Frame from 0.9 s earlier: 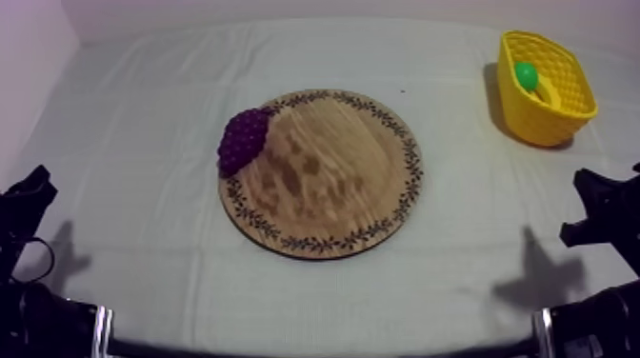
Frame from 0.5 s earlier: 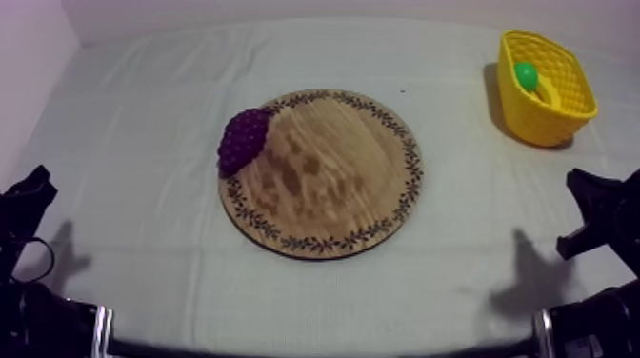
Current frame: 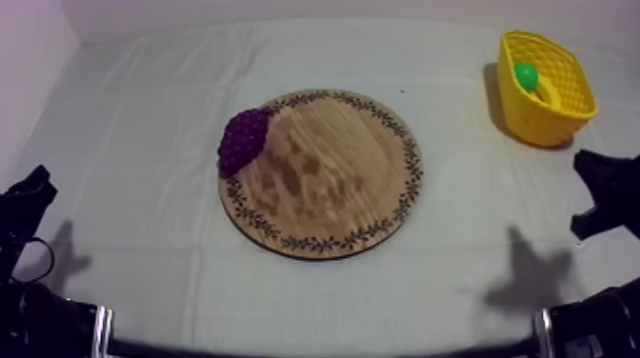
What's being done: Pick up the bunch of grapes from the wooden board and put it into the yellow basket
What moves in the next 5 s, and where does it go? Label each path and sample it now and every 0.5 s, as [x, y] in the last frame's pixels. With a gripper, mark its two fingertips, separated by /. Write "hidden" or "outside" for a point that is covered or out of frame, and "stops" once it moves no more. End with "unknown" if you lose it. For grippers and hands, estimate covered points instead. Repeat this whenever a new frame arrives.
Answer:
purple bunch of grapes: [243, 141] [243, 141] [243, 141] [243, 141] [243, 141] [243, 141] [243, 141] [243, 141] [244, 142] [248, 140] [293, 89]
robot's right gripper: [584, 164]/[584, 164] [599, 66]/[600, 66] outside [359, 46]/[373, 45] [267, 95]/[327, 86] [229, 119]/[303, 108] [222, 140]/[289, 129] [207, 124]/[271, 118] [217, 136]/[278, 128] [230, 138]/[274, 131] [258, 100]/[303, 93]

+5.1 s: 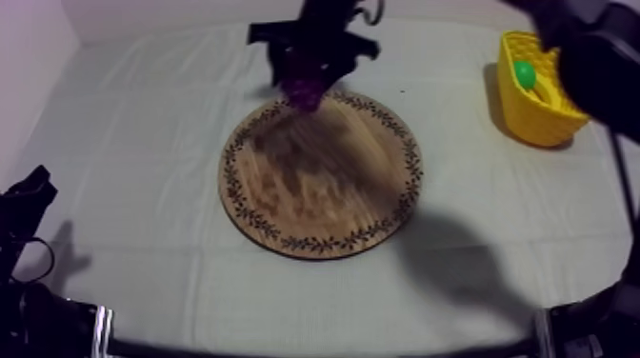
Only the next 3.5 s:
purple bunch of grapes: [304, 77] [476, 19] [558, 26] [548, 59] [539, 91] [537, 98] stops
robot's right gripper: [279, 87]/[325, 81] [446, 23]/[491, 28] [540, 24]/[578, 35] [537, 53]/[587, 66] [547, 34]/[593, 45] [584, 37]/[591, 39] [593, 113]/[594, 113] [574, 191]/[575, 191]

